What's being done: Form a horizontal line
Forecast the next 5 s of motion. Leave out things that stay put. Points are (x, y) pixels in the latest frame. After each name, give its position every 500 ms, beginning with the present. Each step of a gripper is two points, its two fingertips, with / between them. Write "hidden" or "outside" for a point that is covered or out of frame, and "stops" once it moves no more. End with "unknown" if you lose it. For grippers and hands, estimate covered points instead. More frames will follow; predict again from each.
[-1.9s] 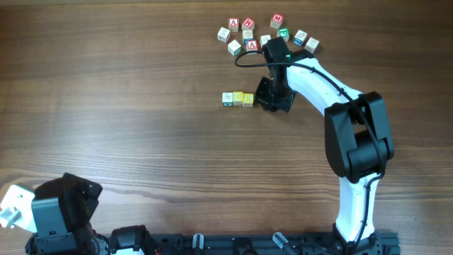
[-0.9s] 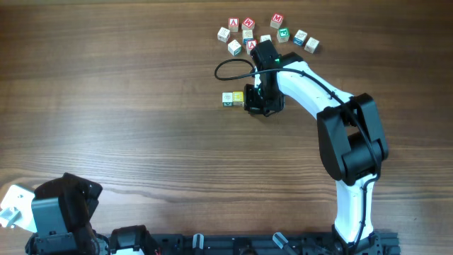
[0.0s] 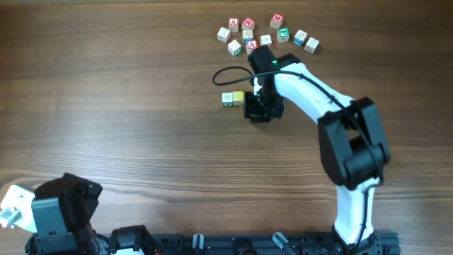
robot's right gripper: (252, 121)/(252, 121) (237, 64)/(237, 64) (229, 77)/(229, 77) (235, 82)/(235, 82) (237, 87)/(237, 87) (237, 86)/(237, 86) (237, 81)/(237, 81) (267, 99)/(267, 99) (253, 112)/(253, 112) (247, 110)/(247, 110) (248, 111)/(248, 111)

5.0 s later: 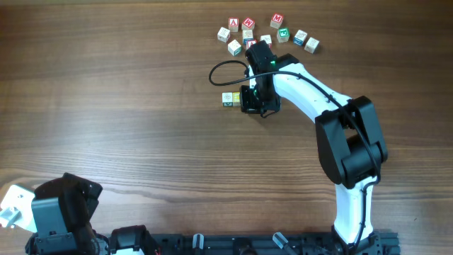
robot's right gripper: (248, 111)/(248, 111) (247, 110)/(247, 110) (264, 100)/(264, 100) (257, 100)/(257, 100) (255, 102)/(255, 102) (254, 103)/(254, 103) (283, 96)/(284, 96) (325, 70)/(370, 82) (379, 60)/(425, 79) (364, 115)/(405, 124) (346, 124)/(383, 130)

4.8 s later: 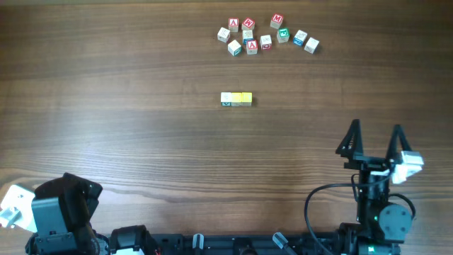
robot's left gripper: (48, 225)/(73, 180) (48, 225)/(73, 180) (48, 225)/(73, 180) (48, 218)/(73, 176) (87, 143)/(124, 130) (111, 139)/(147, 132) stops
robot's right gripper: (356, 120)/(395, 124) (342, 127)/(377, 133) stops

